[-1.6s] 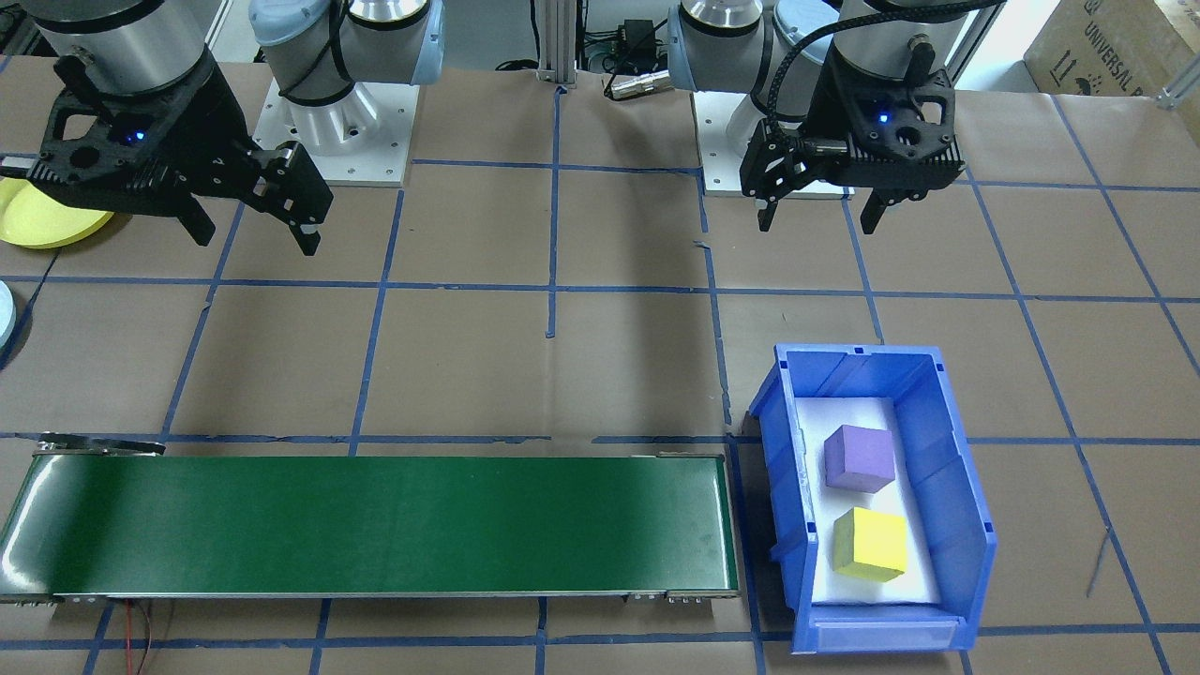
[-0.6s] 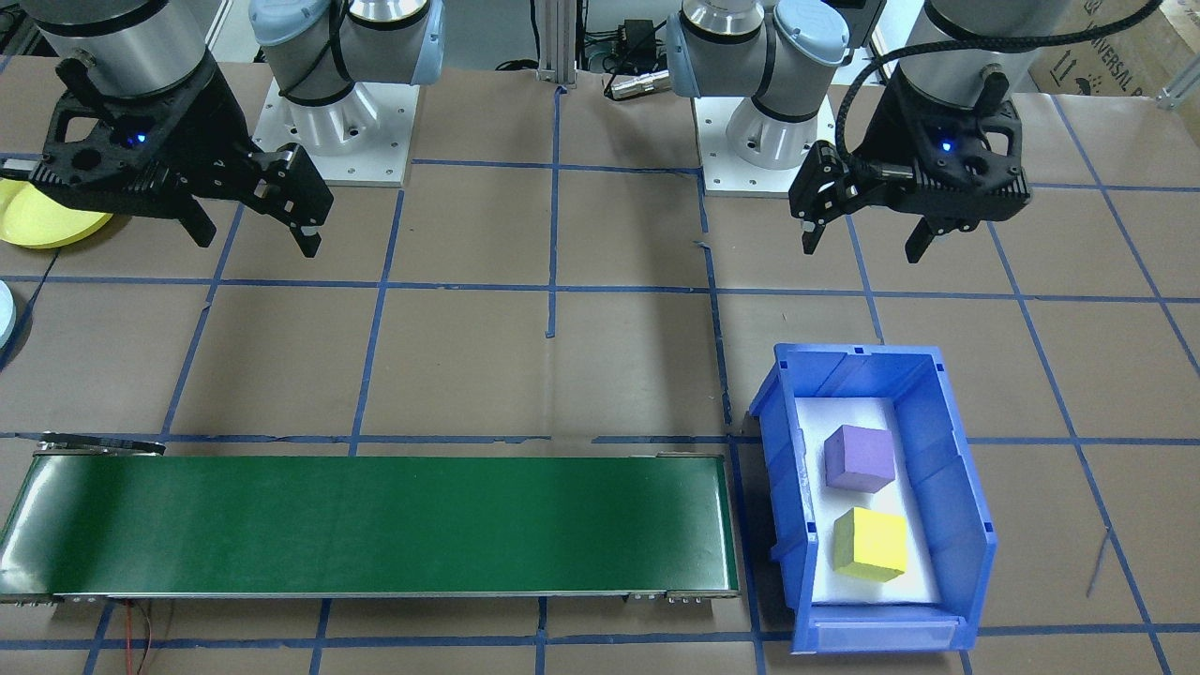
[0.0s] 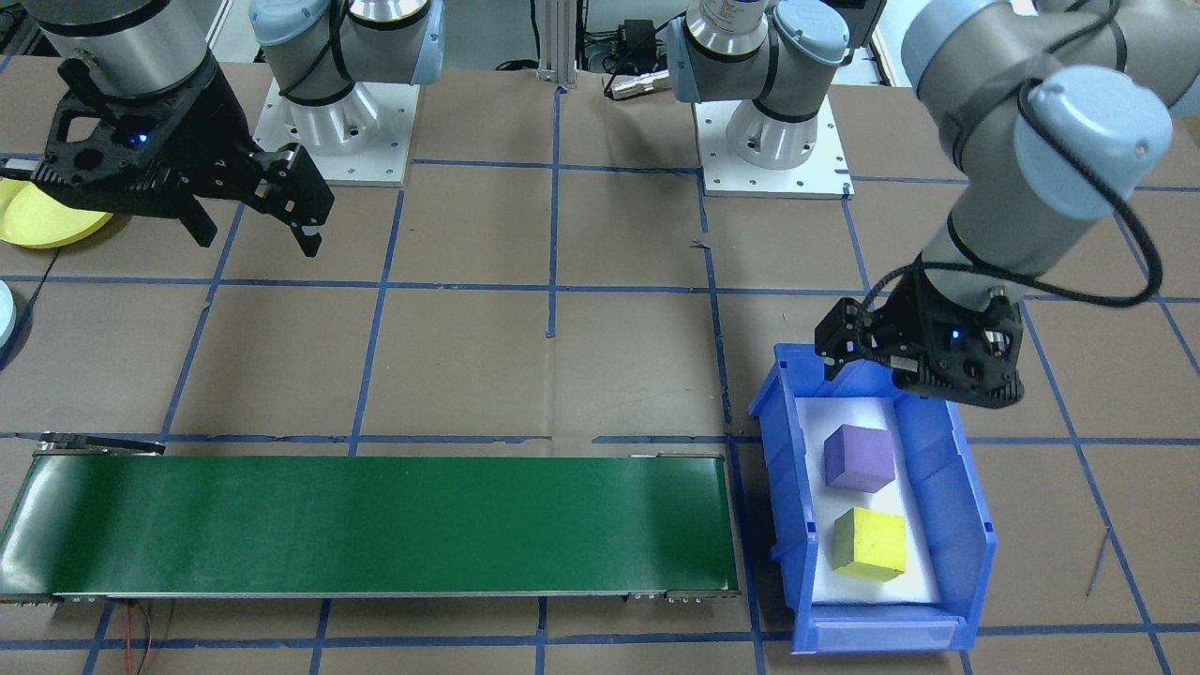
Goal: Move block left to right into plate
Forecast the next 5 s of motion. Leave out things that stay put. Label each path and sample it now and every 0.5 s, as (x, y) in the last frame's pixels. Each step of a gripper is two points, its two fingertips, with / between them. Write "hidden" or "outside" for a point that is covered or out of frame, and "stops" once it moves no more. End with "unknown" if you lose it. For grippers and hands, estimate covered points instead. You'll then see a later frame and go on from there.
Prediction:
purple block: (859, 458) (859, 458) (859, 458) (859, 458) (859, 458) (859, 458) (871, 451) (881, 438) (769, 452) (690, 464) (647, 474)
left gripper: (206, 246)/(311, 255) (202, 246)/(307, 257) (198, 247)/(303, 258) (196, 248)/(301, 259) (195, 247)/(300, 259) (195, 246)/(300, 259) (194, 246)/(299, 259) (192, 245)/(297, 259) (188, 244)/(294, 259) (175, 247)/(280, 262) (154, 253)/(254, 268)
right gripper: (829, 379)/(926, 398) (828, 422)/(918, 440) (827, 465)/(910, 483) (830, 479)/(909, 496) (832, 479)/(905, 494) (832, 477)/(898, 490) (844, 464)/(906, 472) (851, 433)/(919, 436) (740, 446)/(805, 451) (699, 461)/(768, 470) (732, 479)/(814, 492)

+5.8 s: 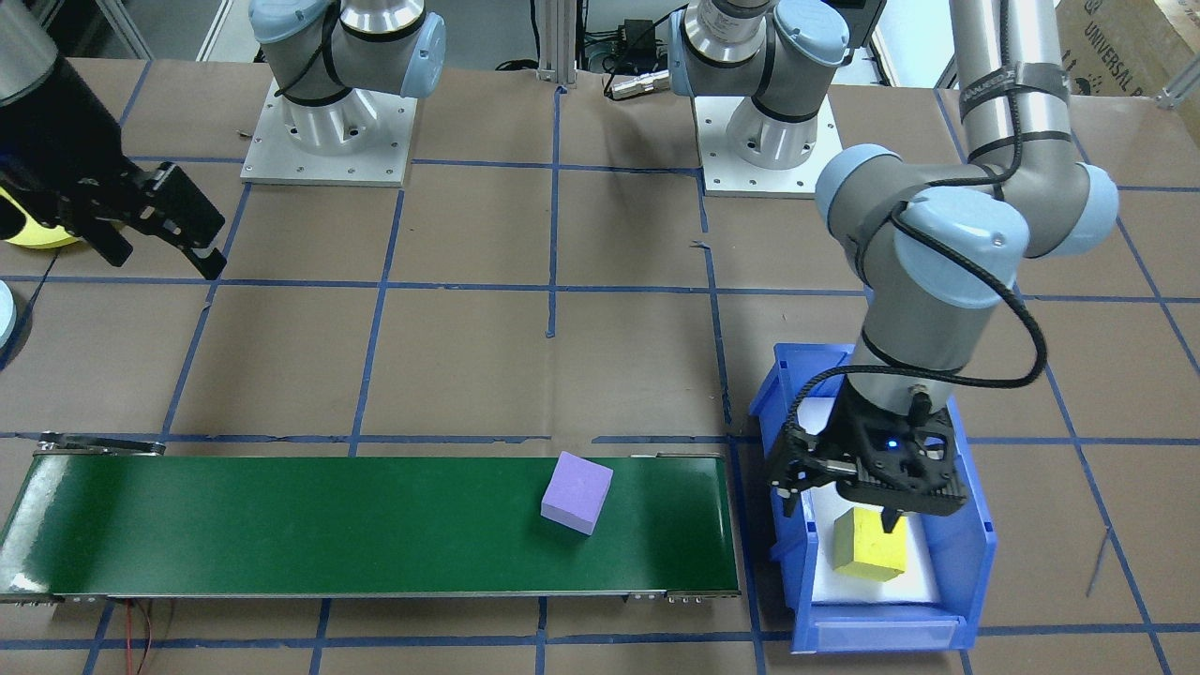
purple block: (576, 491) (545, 492) (515, 493) (484, 494) (454, 495) (424, 495) (395, 494) (365, 493) (337, 493) (309, 493) (282, 493)
yellow block: (870, 544) (870, 544) (870, 544) (877, 545) (886, 547) (839, 532) (772, 512) (704, 491) (679, 495) (659, 502) (638, 509)
left gripper: (118, 263)/(212, 277) (83, 359)/(178, 370) (47, 456)/(144, 462) (53, 488)/(148, 493) (73, 497)/(166, 501) (77, 502)/(169, 507) (74, 506)/(166, 514) (72, 510)/(163, 521) (76, 513)/(168, 524) (80, 516)/(173, 527) (85, 519)/(179, 530)
right gripper: (787, 510)/(889, 529) (812, 524)/(898, 540) (837, 538)/(907, 552) (849, 543)/(916, 556) (855, 544)/(924, 558) (808, 528)/(876, 543) (742, 507)/(808, 521) (676, 486)/(740, 499) (685, 443)/(757, 458) (701, 398)/(784, 415) (718, 353)/(811, 372)

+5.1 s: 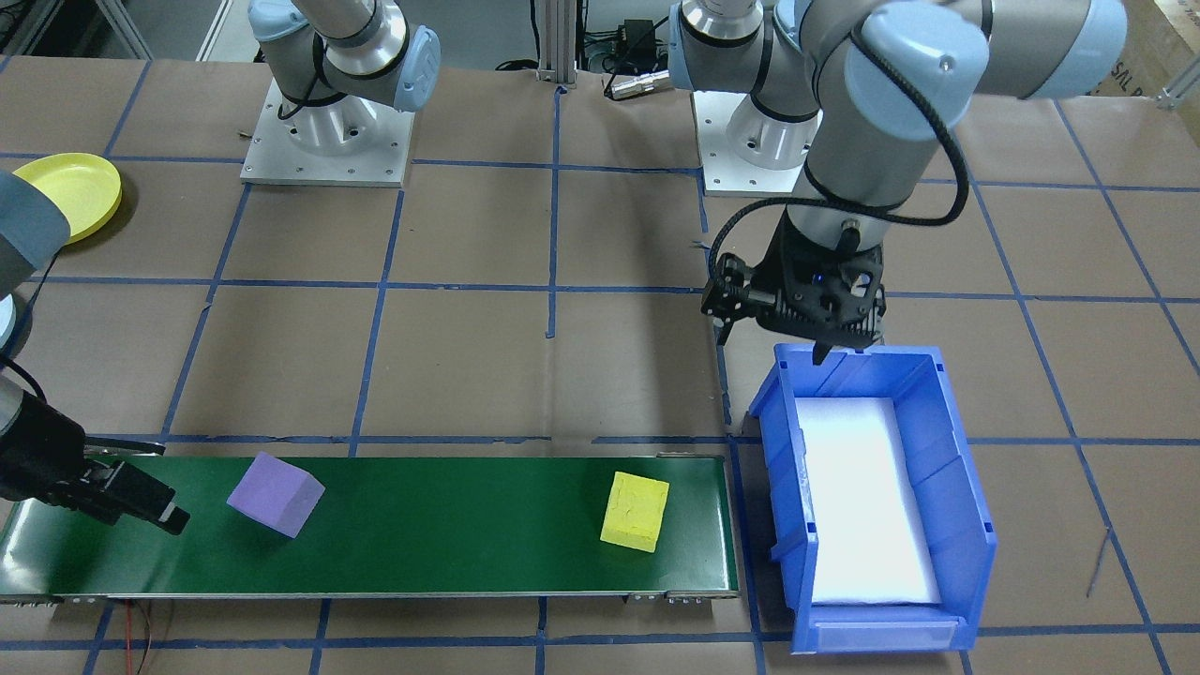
purple block: (276, 493) (248, 493) (220, 493) (181, 491) (130, 485) hidden hidden hidden hidden hidden hidden
yellow block: (634, 510) (607, 511) (579, 511) (552, 512) (525, 512) (496, 512) (468, 512) (436, 512) (404, 512) (373, 512) (342, 512)
left gripper: (86, 519)/(180, 531) (69, 525)/(196, 523) (51, 531)/(212, 515) (41, 520)/(199, 508) (41, 488)/(150, 504) outside outside outside outside outside outside
right gripper: (722, 343)/(818, 362) (733, 291)/(829, 304) (744, 239)/(841, 246) (749, 210)/(847, 214) stops

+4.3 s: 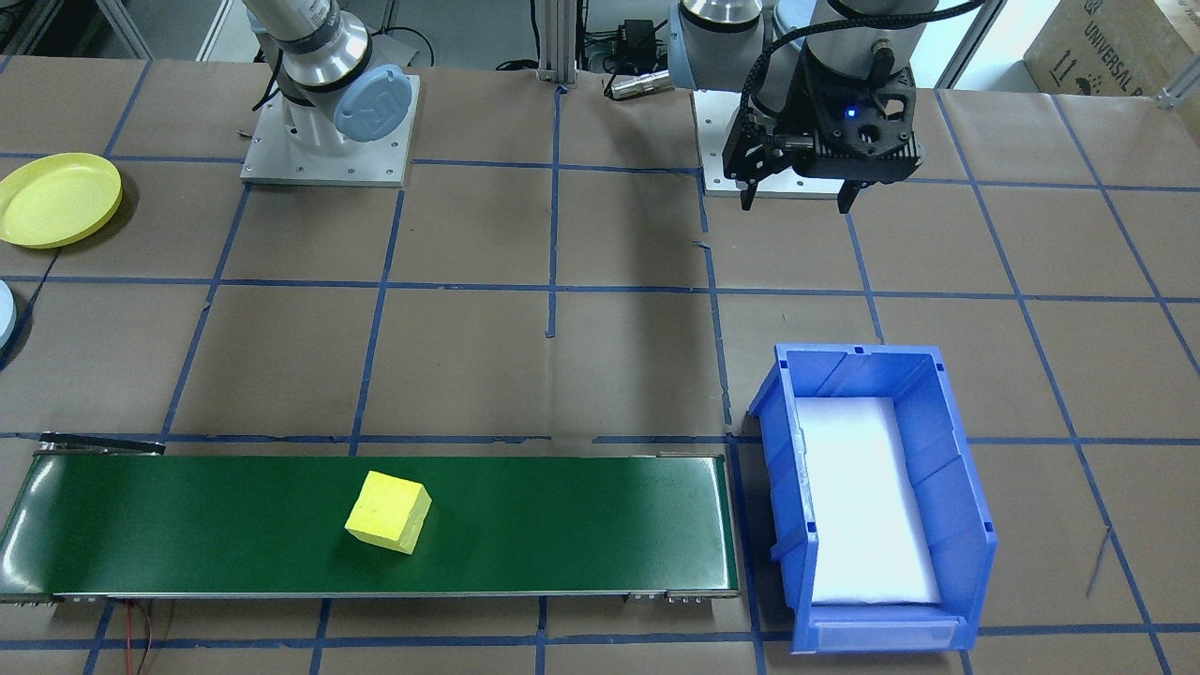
yellow block: (388, 512) (357, 512) (326, 512) (291, 513) (233, 519) (176, 525) (120, 531) hidden hidden (36, 169) (46, 172)
left gripper: outside outside outside (23, 531)/(214, 525) (24, 537)/(192, 528) (25, 542)/(171, 530) (26, 547)/(150, 533) outside outside (0, 173)/(52, 171) (0, 181)/(36, 177)

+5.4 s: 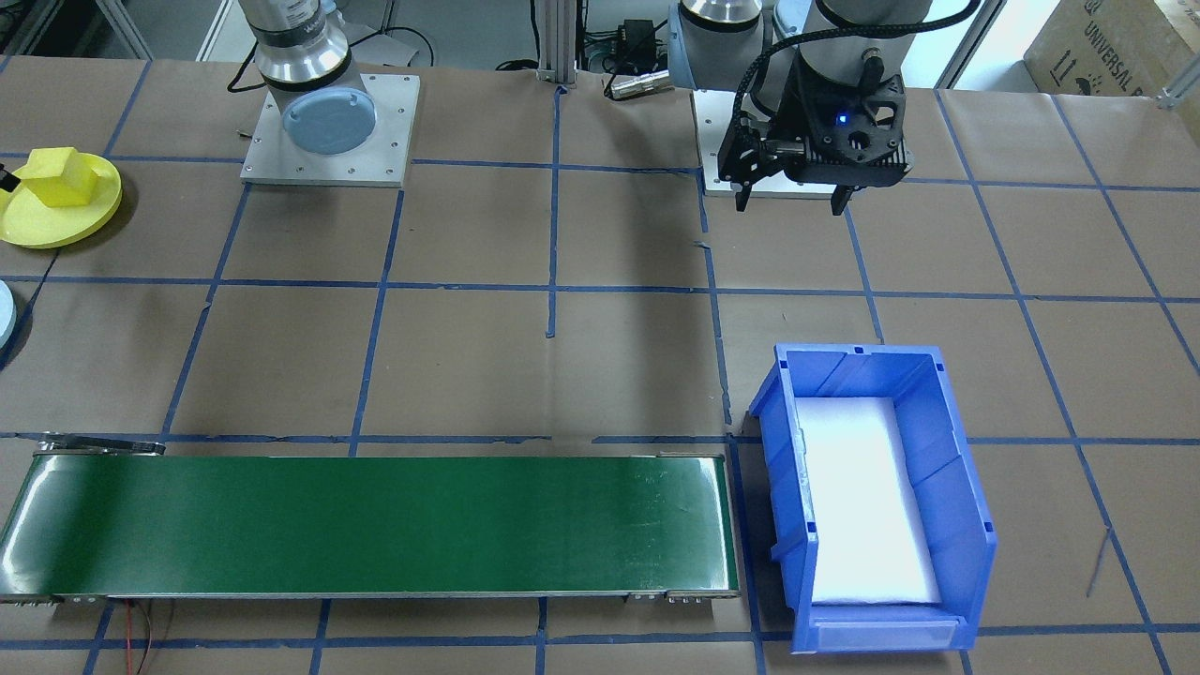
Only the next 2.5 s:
left gripper: (0, 191)/(15, 186) (26, 211)/(108, 218) (53, 231)/(202, 250) (104, 246)/(254, 268) (164, 260)/(290, 282) (214, 272)/(321, 292)

